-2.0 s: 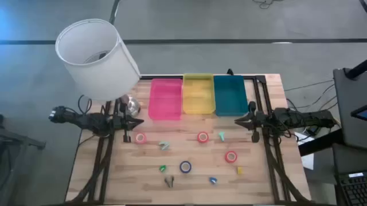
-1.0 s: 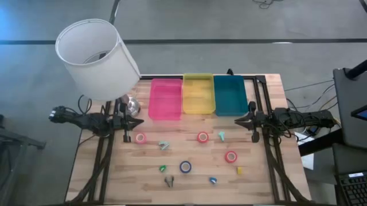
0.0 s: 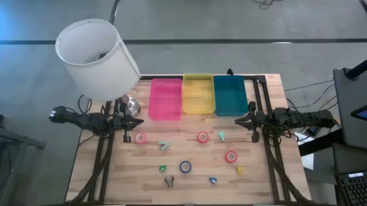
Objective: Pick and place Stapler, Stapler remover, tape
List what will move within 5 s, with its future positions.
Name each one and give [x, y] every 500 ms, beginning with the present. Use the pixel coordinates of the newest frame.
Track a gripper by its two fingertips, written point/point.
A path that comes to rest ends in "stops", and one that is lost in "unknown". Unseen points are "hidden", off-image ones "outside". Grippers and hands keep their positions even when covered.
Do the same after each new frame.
robot's right gripper: [235, 122]/[234, 122] [235, 122]/[234, 122] [235, 122]/[234, 122] [235, 122]/[234, 122] [235, 122]/[234, 122] [235, 122]/[234, 122] [235, 122]/[234, 122] [235, 122]/[234, 122] [235, 121]/[235, 120] [236, 119]/[236, 118] [225, 121]/[225, 118]

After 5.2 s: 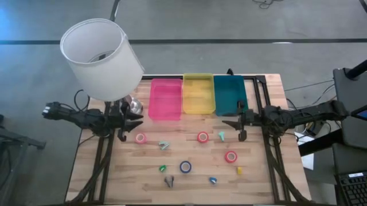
table lamp with white shade: [103, 63] [113, 60] [107, 62] stops
robot's left gripper: [146, 119]/[146, 124] [157, 130]/[157, 135] [163, 132]/[163, 137] [172, 150]/[172, 155] [188, 162]/[188, 168] [185, 162]/[185, 167] [168, 163]/[169, 168] [163, 163]/[165, 167] [162, 165]/[165, 169] [161, 166]/[163, 170] [174, 156]/[175, 159]
robot's right gripper: [221, 121]/[221, 116] [215, 124]/[215, 118] [213, 126]/[214, 121] [213, 127]/[213, 121] stops

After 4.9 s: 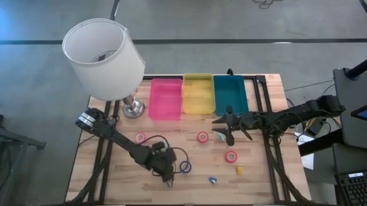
robot's left gripper: [172, 159]/[173, 162] [183, 122]/[185, 125] [178, 103]/[181, 105] [174, 103]/[177, 105] [171, 107]/[175, 108] [174, 112]/[177, 114] [178, 129]/[180, 131] [184, 147]/[186, 150] [182, 148]/[183, 151] [181, 144]/[183, 147] [182, 143]/[183, 145]
robot's right gripper: [211, 129]/[212, 123] [211, 129]/[211, 123] [211, 129]/[211, 123] [211, 129]/[211, 123] [211, 129]/[211, 123] [211, 129]/[211, 123] [211, 129]/[211, 123] [211, 130]/[211, 124] [216, 146]/[214, 140] [222, 144]/[223, 139] [219, 150]/[220, 146]

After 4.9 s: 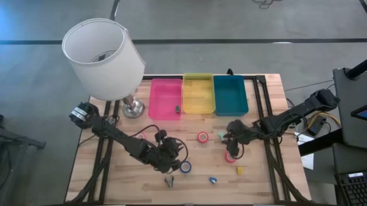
robot's left gripper: [182, 143]/[183, 146] [182, 142]/[184, 145] [182, 144]/[184, 146] [179, 148]/[180, 151] [177, 151]/[178, 154] [177, 151]/[178, 154] [177, 159]/[177, 162] [173, 162]/[173, 165] [168, 161]/[169, 164] stops
robot's right gripper: [221, 143]/[223, 139] [214, 172]/[213, 168] [212, 181]/[212, 176] [211, 183]/[212, 178] [212, 183]/[213, 178] [215, 182]/[215, 179] [204, 172]/[204, 170] [178, 127]/[178, 125] [166, 107]/[167, 105] [165, 106]/[166, 103] [163, 111]/[164, 104]

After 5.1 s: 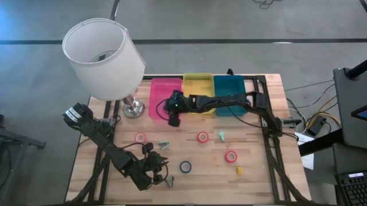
small yellow stapler: [239, 170] [239, 170] [239, 170] hidden hidden hidden hidden hidden [181, 117] [170, 96] hidden
robot's right gripper: [167, 113]/[168, 107] [189, 142]/[190, 135] [211, 172]/[212, 164] [228, 177]/[232, 171] [235, 175]/[241, 171] [235, 173]/[240, 169] [231, 175]/[232, 173] [205, 167]/[206, 164] [180, 118]/[181, 115] [169, 99]/[170, 97] [166, 102]/[168, 99]

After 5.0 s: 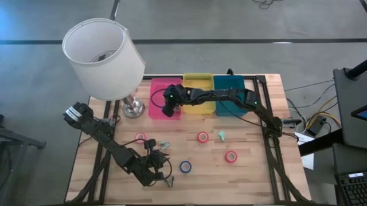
mint green staple remover: [164, 145] [164, 145] [164, 145] [164, 145] [163, 145] [163, 145] [168, 140] [175, 132] hidden hidden [195, 135]
robot's left gripper: [168, 155]/[169, 158] [168, 155]/[169, 158] [168, 155]/[169, 158] [167, 147]/[167, 150] [162, 141]/[164, 146] [160, 142]/[162, 146] [166, 139]/[168, 142] [183, 124]/[184, 125] [196, 109]/[197, 110] [197, 100]/[199, 101] [203, 104]/[205, 105]
robot's right gripper: [166, 102]/[168, 99] [171, 107]/[174, 102] [187, 118]/[189, 112] [208, 143]/[208, 137] [215, 146]/[215, 140] [215, 145]/[215, 141] [215, 145]/[215, 141] [215, 145]/[215, 140] [214, 145]/[215, 140] [214, 145]/[214, 141] [212, 141]/[213, 137]

